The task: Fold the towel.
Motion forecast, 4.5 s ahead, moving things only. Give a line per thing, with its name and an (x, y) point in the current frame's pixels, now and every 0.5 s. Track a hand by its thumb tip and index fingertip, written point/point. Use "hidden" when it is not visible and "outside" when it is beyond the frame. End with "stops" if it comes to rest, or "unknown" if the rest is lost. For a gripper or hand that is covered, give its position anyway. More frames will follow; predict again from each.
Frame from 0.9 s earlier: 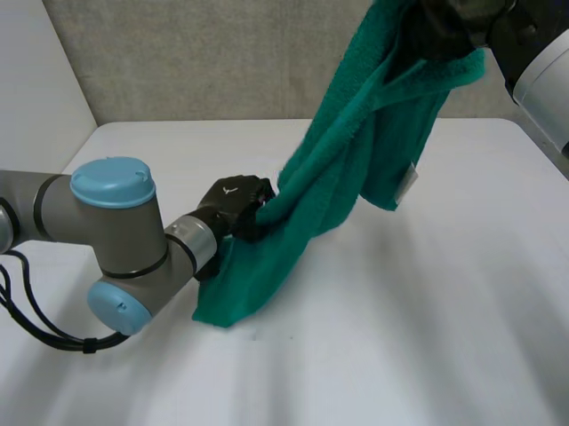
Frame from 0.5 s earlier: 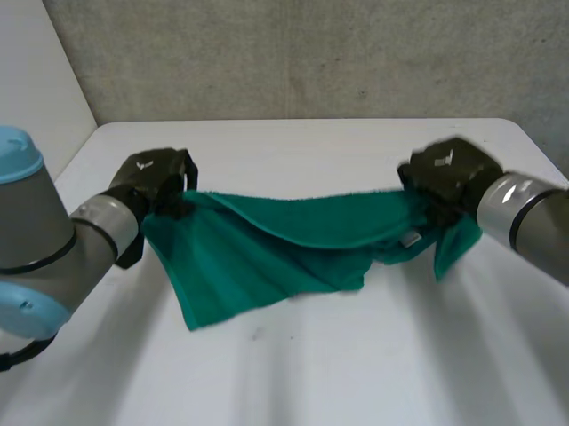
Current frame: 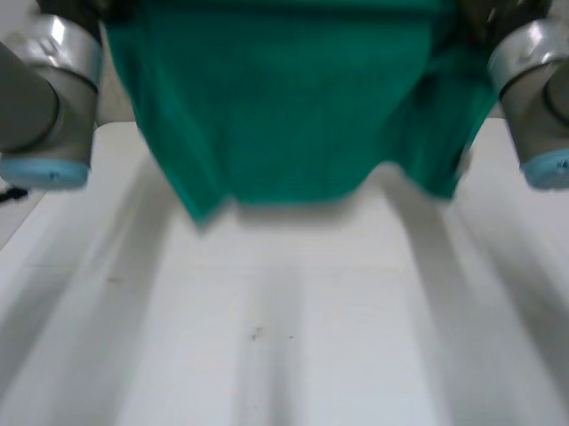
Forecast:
green towel: (293, 93) (302, 202) (320, 225) (316, 226) (307, 246) (301, 112) (299, 125) (302, 222) (301, 224) (309, 250)
left hand: (130, 12)/(124, 0) (169, 223)/(170, 202) (170, 227)/(171, 209) (167, 234)/(170, 217) (121, 243)/(130, 218) (109, 102)/(111, 82) (135, 129)/(136, 110) (152, 255)/(158, 235) (129, 270)/(136, 250) (118, 275)/(129, 252)
right hand: (455, 27)/(446, 4) (412, 224)/(396, 201) (464, 265)/(466, 224) (463, 281)/(454, 261) (548, 244)/(536, 224) outside (449, 243)/(437, 221) (466, 260)/(456, 241) (482, 271)/(472, 252) (509, 272)/(493, 252)

